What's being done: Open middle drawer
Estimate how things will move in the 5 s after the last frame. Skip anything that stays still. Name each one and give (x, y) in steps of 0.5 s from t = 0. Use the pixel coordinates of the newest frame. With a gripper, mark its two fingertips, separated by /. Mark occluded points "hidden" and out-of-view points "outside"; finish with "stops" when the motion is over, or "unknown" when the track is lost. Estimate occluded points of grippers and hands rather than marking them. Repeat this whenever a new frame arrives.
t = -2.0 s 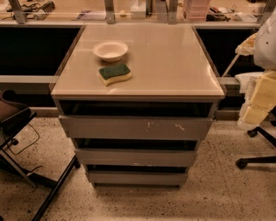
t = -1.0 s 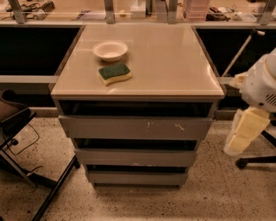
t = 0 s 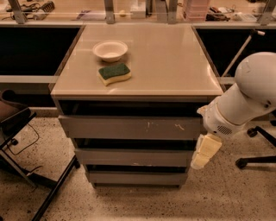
gripper: (194, 167)/(198, 111) (191, 170)/(195, 113) (165, 194)/(171, 142) (136, 218)/(147, 171) (122, 219)/(138, 183) (124, 215)/(140, 177) (133, 193)/(152, 160) (141, 181)/(164, 150) (143, 179)/(167, 149) (143, 168)/(170, 143) (144, 159)/(171, 141)

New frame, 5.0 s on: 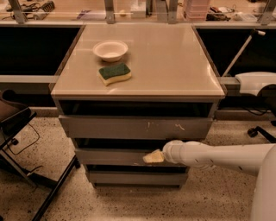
gripper: (144, 159)/(171, 141) (143, 162)/(170, 141) (140, 170)/(168, 143) (143, 168)/(170, 144) (147, 161)/(169, 144) (148, 160)/(167, 144) (149, 160)/(166, 145) (149, 159)/(160, 147) (148, 161)/(157, 150) (146, 162)/(153, 152) (145, 167)/(149, 162)

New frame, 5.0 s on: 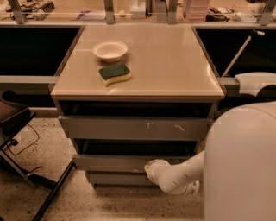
gripper: (145, 167)/(149, 162) (146, 166)/(150, 160) (146, 165)/(150, 160) (137, 172)/(159, 154) (134, 175)/(165, 148) (134, 172)/(166, 144) (138, 165)/(167, 140) (141, 163)/(171, 138) (148, 158)/(176, 136) (147, 162)/(176, 139) (147, 166)/(176, 142)

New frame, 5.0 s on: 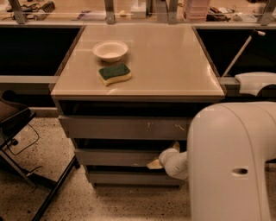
gripper: (147, 166)/(176, 142) (148, 166)/(177, 141) (148, 167)/(177, 141) (144, 167)/(175, 143) (147, 164)/(174, 144) (150, 160)/(173, 144) (151, 161)/(173, 145) (151, 159)/(168, 145) (151, 160)/(163, 148) (151, 162)/(162, 149) (151, 162)/(162, 150)

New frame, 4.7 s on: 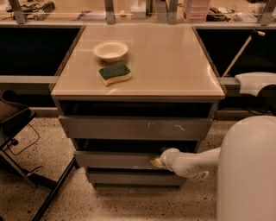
gray drawer: (135, 154) (135, 155) (135, 157) (135, 159) (135, 160) (135, 162) (135, 166) (135, 167) (135, 168) (135, 170) (135, 171)
gripper: (151, 161)/(162, 149) (151, 163)/(162, 150) (150, 167)/(163, 153) (150, 169)/(162, 156) (149, 171)/(162, 159) (149, 174)/(161, 162) (149, 183)/(162, 169) (149, 184)/(161, 170) (149, 186)/(162, 173) (150, 188)/(162, 175) (150, 191)/(163, 178)

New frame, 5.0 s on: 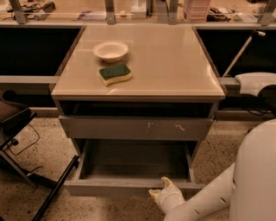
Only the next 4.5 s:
gray drawer: (135, 171) (135, 172) (135, 173) (135, 174) (135, 175) (135, 176) (135, 179) (135, 181) (135, 178) (135, 178)
gripper: (150, 191)/(163, 178) (150, 193)/(164, 180) (151, 195)/(165, 182) (150, 197)/(165, 184) (150, 199)/(164, 186) (150, 200)/(165, 187) (151, 206)/(166, 193) (151, 210)/(165, 200) (157, 204)/(162, 202) (147, 209)/(169, 199)

